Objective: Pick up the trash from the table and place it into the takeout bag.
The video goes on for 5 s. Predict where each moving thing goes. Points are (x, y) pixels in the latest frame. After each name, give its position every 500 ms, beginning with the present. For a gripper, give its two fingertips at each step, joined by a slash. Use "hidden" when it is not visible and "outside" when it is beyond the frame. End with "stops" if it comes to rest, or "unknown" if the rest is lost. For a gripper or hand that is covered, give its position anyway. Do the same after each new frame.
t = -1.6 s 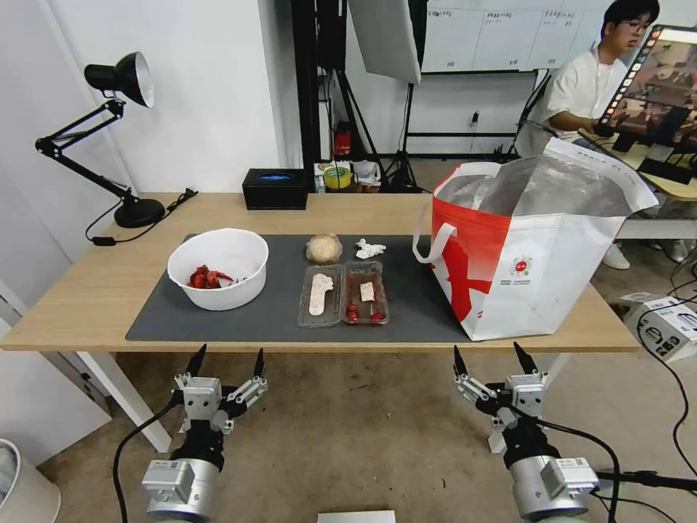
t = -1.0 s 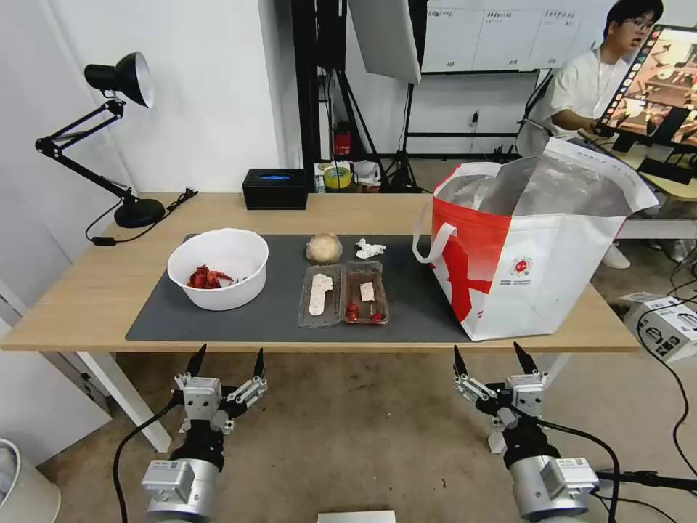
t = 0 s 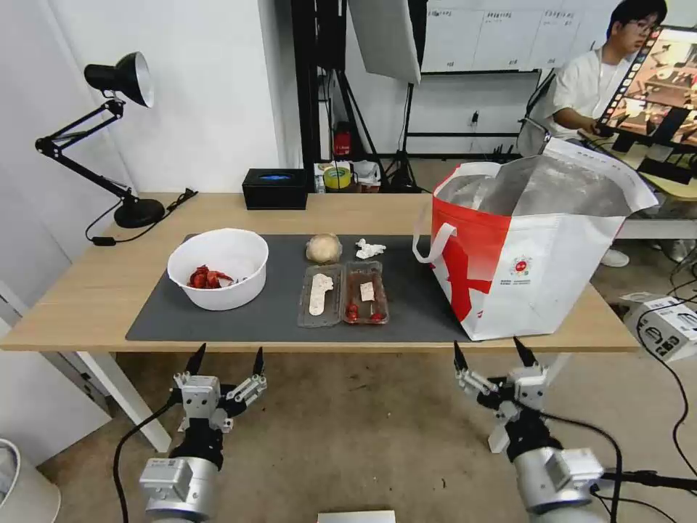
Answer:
robot's left gripper: (203, 348)/(262, 351) (192, 320)/(249, 313) (198, 327)/(254, 320) (224, 325)/(271, 312) (289, 337)/(321, 307) (320, 337)/(346, 303) (337, 327)/(363, 293) (341, 331)/(368, 299) (338, 333)/(365, 301) (329, 330)/(356, 298) (322, 327)/(348, 295)
robot's right gripper: (515, 345)/(456, 348) (509, 296)/(452, 310) (503, 302)/(447, 316) (497, 298)/(443, 312) (494, 309)/(440, 323) (493, 311)/(439, 326) (497, 315)/(443, 329) (501, 318)/(446, 331) (501, 322)/(445, 334) stops

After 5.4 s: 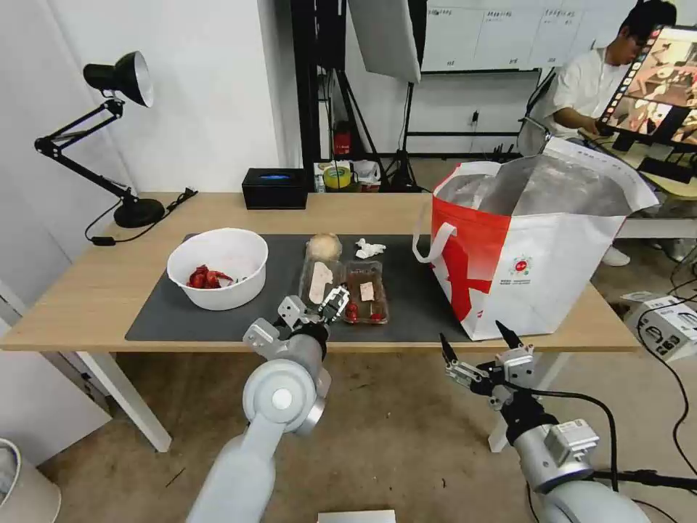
clear plastic clamshell food container: (344, 290) (348, 289) (351, 287) (359, 286) (363, 289) stops
robot's left gripper: (321, 315)/(346, 283) (314, 297)/(338, 265) (319, 290)/(345, 259) (335, 285)/(365, 259) (348, 287)/(382, 267) (341, 263)/(384, 268) (362, 266)/(386, 284) (376, 288)/(378, 290) (365, 296)/(365, 296) (362, 304)/(362, 304) (362, 303)/(362, 303)
robot's right gripper: (498, 325)/(442, 338) (497, 326)/(442, 338) (499, 324)/(443, 337) (503, 325)/(447, 337) (504, 326)/(448, 338) (502, 327)/(446, 338) (496, 324)/(442, 333) (491, 307)/(444, 306) (445, 294)/(412, 281) (415, 282)/(385, 265) (396, 289)/(365, 273)

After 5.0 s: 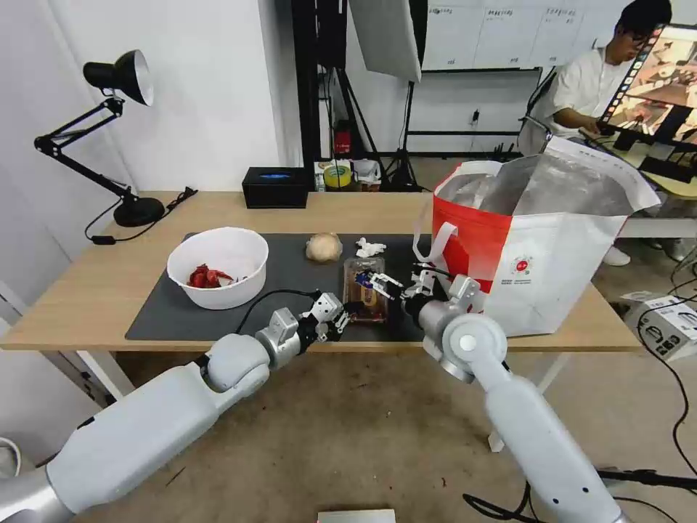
clear plastic clamshell food container: (365, 290) (363, 290) (362, 290) (360, 290) (358, 290) (355, 289) (356, 285) (408, 239) (474, 183) (530, 143) (551, 169)
robot's left gripper: (362, 303)/(362, 303) (360, 303)/(360, 303) (360, 305)/(360, 305) (359, 306)/(359, 306) (360, 306)/(361, 306) (357, 305)/(357, 305) (335, 307)/(335, 308) (296, 297)/(307, 306) (262, 296)/(297, 318) (261, 301)/(301, 326) (271, 300)/(310, 326)
robot's right gripper: (396, 289)/(365, 273) (388, 289)/(358, 271) (376, 286)/(347, 268) (371, 287)/(341, 270) (365, 289)/(347, 279) (360, 285)/(359, 283) (361, 273)/(361, 273) (370, 237)/(370, 237) (450, 156)/(449, 156) (561, 119)/(561, 119) (573, 159)/(572, 159)

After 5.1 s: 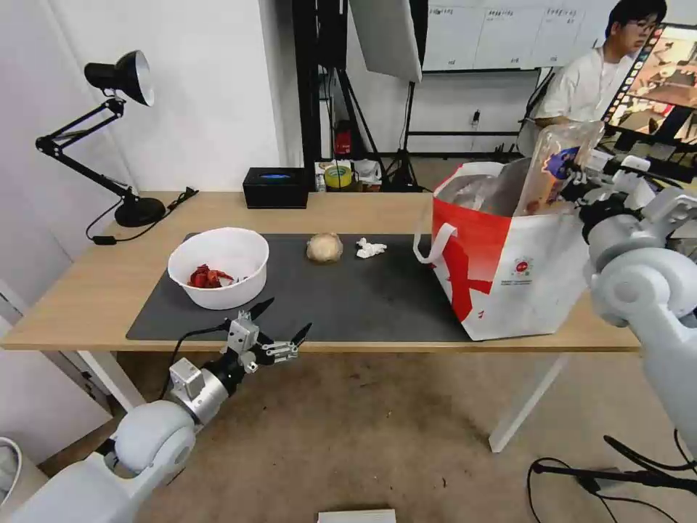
clear plastic clamshell food container: (555, 174) (538, 183) hidden hidden hidden hidden hidden hidden hidden hidden hidden
robot's left gripper: (271, 300)/(310, 326) (272, 300)/(312, 326) (270, 296)/(310, 322) (259, 294)/(299, 319) (239, 302)/(280, 324) (229, 316)/(271, 337) (216, 328)/(259, 346) (218, 332)/(262, 350) (219, 333)/(263, 351) (218, 328)/(262, 345) (210, 325)/(255, 340)
robot's right gripper: (568, 164)/(568, 164) (564, 172)/(551, 167) (563, 163)/(524, 152) (472, 199)/(425, 216) (448, 275)/(404, 294) (467, 313)/(421, 323) (463, 331)/(417, 339) (463, 336)/(418, 343) (450, 328)/(405, 335) (415, 293)/(373, 304) (385, 263)/(342, 273)

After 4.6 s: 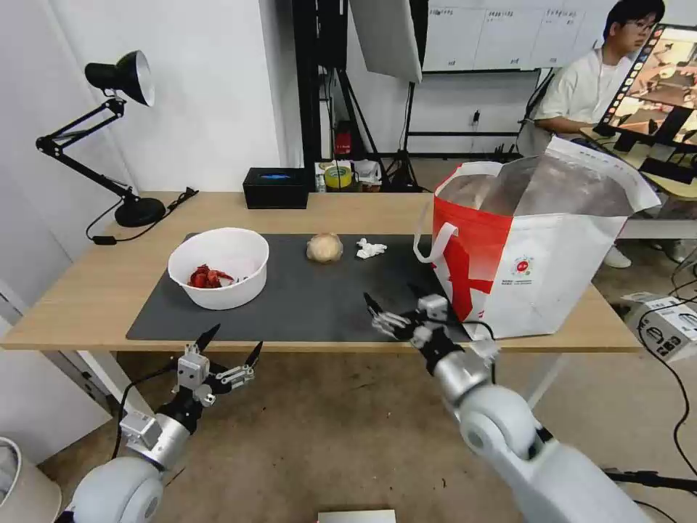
crumpled white tissue: (369, 250) (369, 250) (369, 250) (369, 250) (369, 250) (369, 250) (369, 250) (369, 250) hidden hidden (358, 197)
robot's right gripper: (406, 284)/(365, 295) (385, 255)/(343, 263) (391, 239)/(351, 243) (386, 240)/(348, 241) (386, 235)/(349, 235) (391, 239)/(355, 241) (389, 245)/(354, 247) (383, 247)/(356, 249) (376, 250)/(368, 250) (368, 235)/(367, 235) (354, 214)/(354, 214)

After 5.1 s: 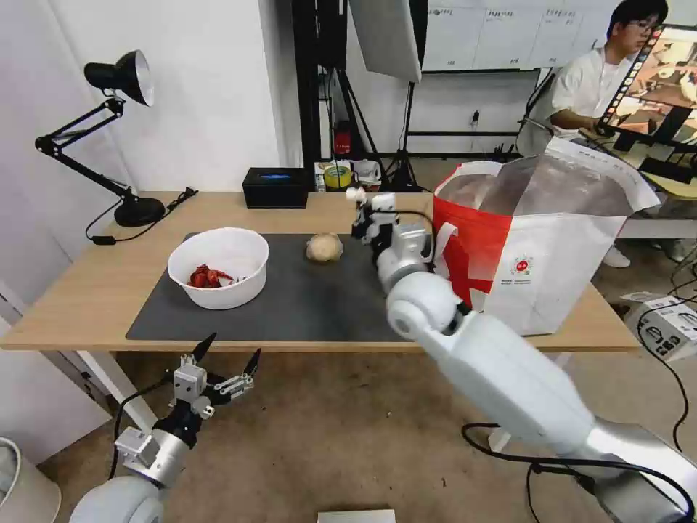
crumpled white tissue: (358, 197) (412, 179) (465, 160) (518, 142) hidden hidden hidden hidden hidden hidden hidden
robot's left gripper: (213, 336)/(260, 351) (216, 338)/(264, 353) (218, 340)/(266, 356) (220, 340)/(268, 357) (220, 340)/(269, 357) (219, 336)/(268, 352) (229, 329)/(277, 347) (223, 333)/(272, 349) (216, 336)/(265, 352) (215, 342)/(265, 358) (212, 352)/(261, 368)
robot's right gripper: (357, 200)/(357, 200) (444, 125)/(444, 125) (504, 132)/(504, 132) (535, 144)/(513, 143) (554, 150)/(497, 148) (500, 140)/(442, 148) (437, 211)/(390, 230) (427, 261)/(384, 282) (438, 306)/(393, 321) (448, 350)/(400, 360) (459, 356)/(410, 363)

